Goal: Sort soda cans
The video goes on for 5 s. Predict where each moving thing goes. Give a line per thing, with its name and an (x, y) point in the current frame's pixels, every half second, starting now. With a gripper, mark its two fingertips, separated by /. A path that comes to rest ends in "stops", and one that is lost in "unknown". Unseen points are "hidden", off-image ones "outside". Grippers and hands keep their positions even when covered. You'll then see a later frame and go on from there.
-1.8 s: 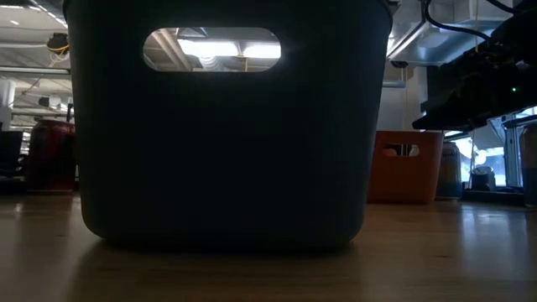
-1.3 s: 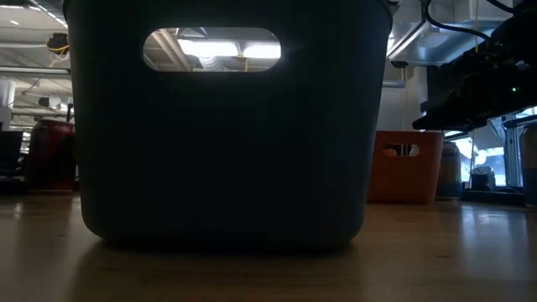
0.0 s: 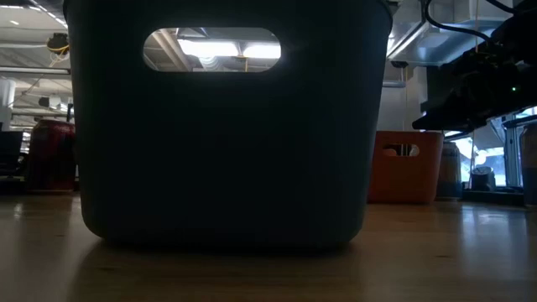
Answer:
green soda can: hidden hidden hidden hidden (53, 54) (136, 62) (159, 75) (175, 91) hidden hidden hidden
left gripper: outside outside outside outside outside (116, 53)/(153, 47) (142, 72)/(180, 65) (160, 90)/(199, 82) (173, 107)/(210, 98) (176, 118)/(216, 110) (176, 126)/(222, 117)

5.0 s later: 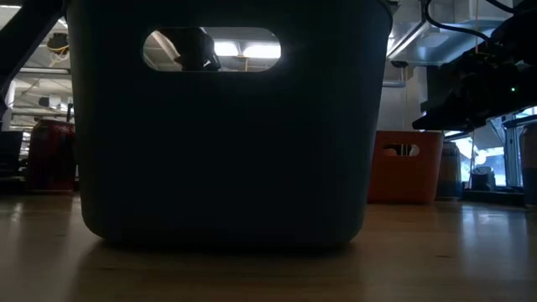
left gripper: (176, 126)/(222, 117) (178, 102)/(227, 92) (176, 65)/(200, 59) (192, 50)/(205, 36) (203, 58)/(209, 40) (203, 66)/(213, 45) (207, 62)/(217, 41) (209, 61)/(219, 40) (210, 60)/(219, 39) (214, 56)/(224, 34) (214, 56)/(224, 34)
right gripper: (412, 125)/(421, 107) (412, 125)/(421, 107) (410, 99)/(419, 88) (407, 60)/(415, 39) (400, 36)/(413, 3) outside outside outside outside outside outside

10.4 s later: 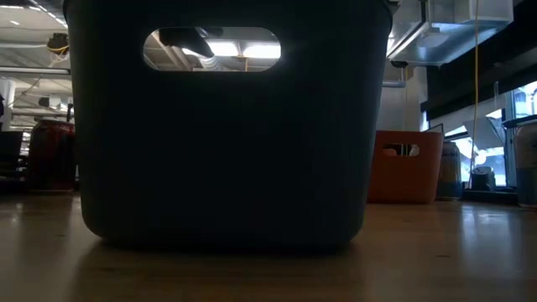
left gripper: (213, 57)/(222, 35) (211, 59)/(219, 40) (205, 63)/(216, 47) (197, 70)/(211, 57) (193, 72)/(210, 61) (194, 72)/(211, 61) (194, 72)/(211, 61) (201, 73)/(218, 62) (232, 81)/(252, 68) (249, 99)/(277, 87) (266, 126)/(293, 115)
right gripper: outside outside outside outside outside (357, 34)/(365, 19) (357, 38)/(365, 23) (353, 35)/(362, 20) (340, 37)/(351, 22) (341, 72)/(353, 57) (344, 94)/(354, 77)

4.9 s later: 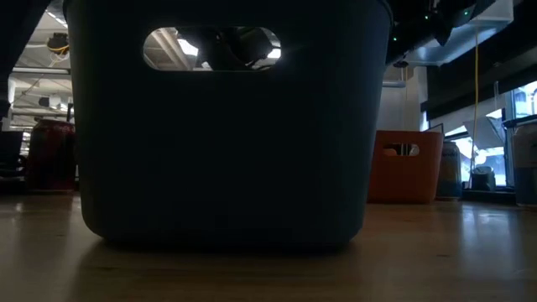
left gripper: (264, 122)/(292, 111) (271, 143)/(299, 134) (259, 124)/(285, 116) (235, 97)/(260, 89) (183, 91)/(213, 86) (162, 109)/(188, 104) (141, 125)/(170, 121) (136, 135)/(165, 130) (134, 141)/(164, 137) (134, 144)/(166, 139) (132, 142)/(168, 138)
right gripper: (344, 94)/(354, 77) (344, 94)/(354, 77) (344, 94)/(354, 77) (344, 94)/(354, 77) (344, 94)/(354, 77) (343, 97)/(353, 81) (339, 107)/(350, 90) (338, 111)/(349, 95) stops

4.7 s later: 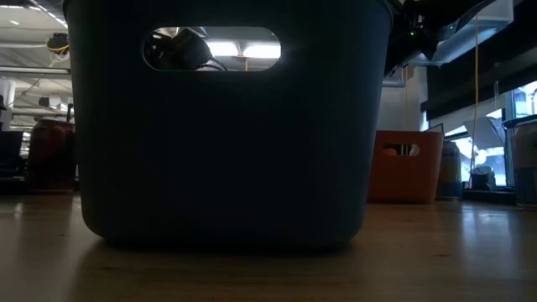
red soda can: (52, 156) (52, 156) (52, 156) (52, 156) (52, 156) (52, 156) (52, 156) (52, 156) (68, 142) (85, 128) hidden
left gripper: (134, 144)/(168, 140) (130, 141)/(168, 137) (122, 130)/(159, 126) (103, 118)/(141, 117) (86, 112)/(123, 113) (74, 128)/(111, 130) (51, 147)/(87, 150) (32, 158)/(72, 159) (49, 143)/(88, 145) (73, 124)/(112, 126) (101, 105)/(138, 107)

